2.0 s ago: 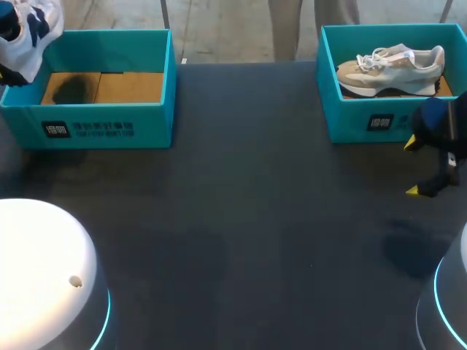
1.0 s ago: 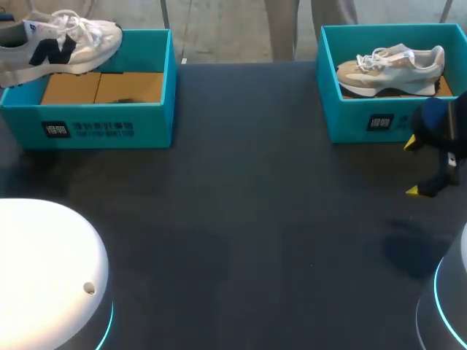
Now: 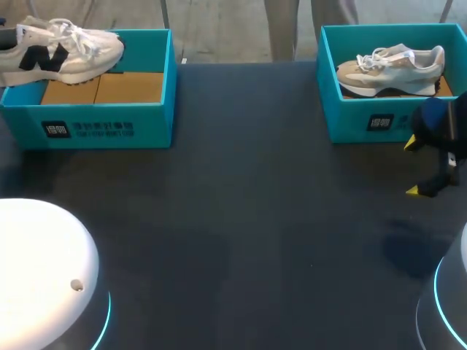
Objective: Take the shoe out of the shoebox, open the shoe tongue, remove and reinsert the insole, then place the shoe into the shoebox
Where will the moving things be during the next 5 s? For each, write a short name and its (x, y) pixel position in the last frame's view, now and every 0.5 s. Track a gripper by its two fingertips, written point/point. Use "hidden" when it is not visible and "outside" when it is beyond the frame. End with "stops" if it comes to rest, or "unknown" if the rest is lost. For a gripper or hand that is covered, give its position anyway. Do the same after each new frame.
white sneaker with black logo: (56, 53) (60, 57) (65, 54) (76, 63) (82, 72) (87, 79) (92, 89) (95, 99) (97, 104) stops
robot's left gripper: outside outside (2, 57)/outside (20, 66)/(13, 65) (27, 78)/(20, 77) (32, 85)/(25, 85) (37, 98)/(30, 97) (42, 108)/(35, 108) (45, 118)/(38, 118) (49, 117)/(36, 116) (59, 98)/(26, 96)

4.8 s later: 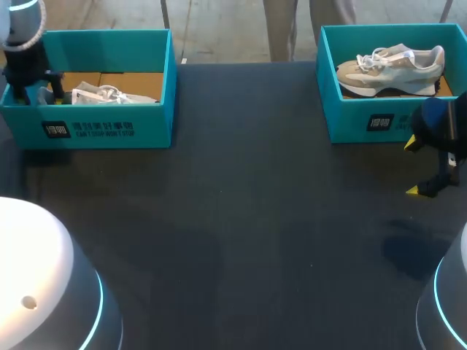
robot's left gripper: (57, 107)/(30, 106) (60, 82)/(25, 83) (60, 56)/(23, 61) (66, 44)/(27, 52) (77, 40)/(39, 52) (89, 46)/(50, 57) stops
robot's right gripper: (411, 193)/(410, 153) (411, 193)/(410, 153) (417, 185)/(417, 146) (417, 135)/(427, 102) (422, 94)/(445, 73) (420, 89)/(447, 71) (415, 68)/(450, 60) (406, 53)/(443, 50) (410, 53)/(446, 52) (415, 47)/(452, 46) (416, 42)/(452, 41)

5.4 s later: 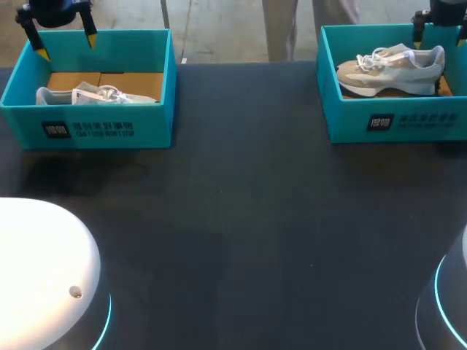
beige and white sneaker: (393, 72) (393, 72) (393, 72) (393, 72) (393, 72) (395, 65) (399, 50) (405, 35) (412, 20) (402, 29) (393, 38)
robot's right gripper: (421, 46)/(456, 44) (424, 52)/(457, 51) (428, 59)/(452, 59) (428, 66)/(450, 67) (429, 74)/(444, 74) (437, 73)/(443, 73) (445, 56)/(451, 56) (458, 38)/(464, 39) outside (463, 21)/outside (458, 34)/(465, 35)

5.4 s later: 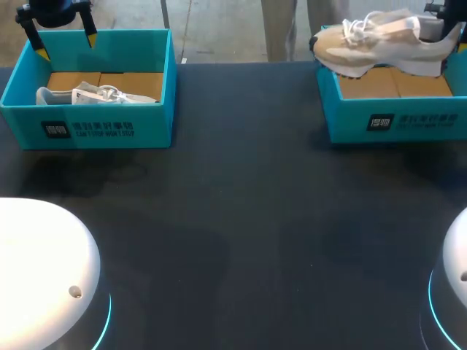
beige and white sneaker: (386, 46) (360, 67) (348, 85) (339, 102) (325, 122) (293, 154) (263, 182) (240, 199) (230, 207) (228, 214) (227, 224)
robot's right gripper: (449, 49)/(456, 50) (429, 69)/(436, 70) (411, 99)/(419, 100) (405, 116)/(412, 117) (406, 118)/(414, 119) (374, 149)/(382, 150) (343, 180)/(351, 181) (318, 196)/(325, 196) (299, 192)/(305, 193) (298, 205)/(304, 206) (292, 215)/(298, 215)

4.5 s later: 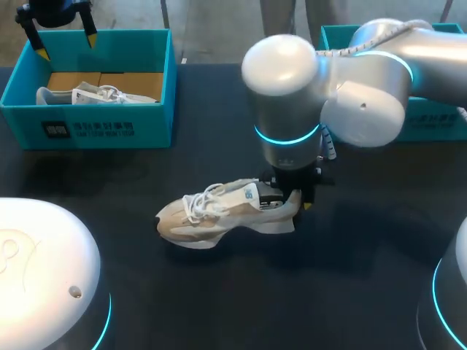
beige and white sneaker: (228, 214) (227, 224) stops
robot's right gripper: (298, 205)/(304, 206) (292, 215)/(298, 215) (284, 213)/(300, 213) (267, 199)/(308, 201) (255, 191)/(296, 180) (251, 194)/(285, 173) (255, 189)/(281, 160) (278, 193)/(286, 155) (288, 196)/(281, 156) (301, 194)/(295, 157) (324, 201)/(317, 167)

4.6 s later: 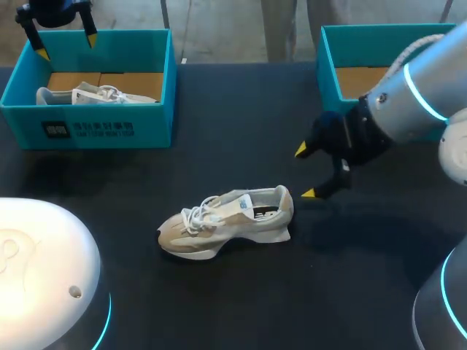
beige and white sneaker: (227, 223) (227, 223) (227, 223) (227, 223) (227, 223) (227, 223) (227, 223) (226, 223) (233, 222) (239, 222) (244, 221)
robot's right gripper: (306, 196)/(300, 159) (326, 204)/(319, 171) (328, 214)/(322, 182) (319, 222)/(314, 189) (300, 225)/(297, 192) (287, 228)/(284, 195) (275, 234)/(273, 202) (269, 235)/(267, 206) (273, 230)/(274, 203) (284, 235)/(286, 207) (286, 237)/(287, 209)

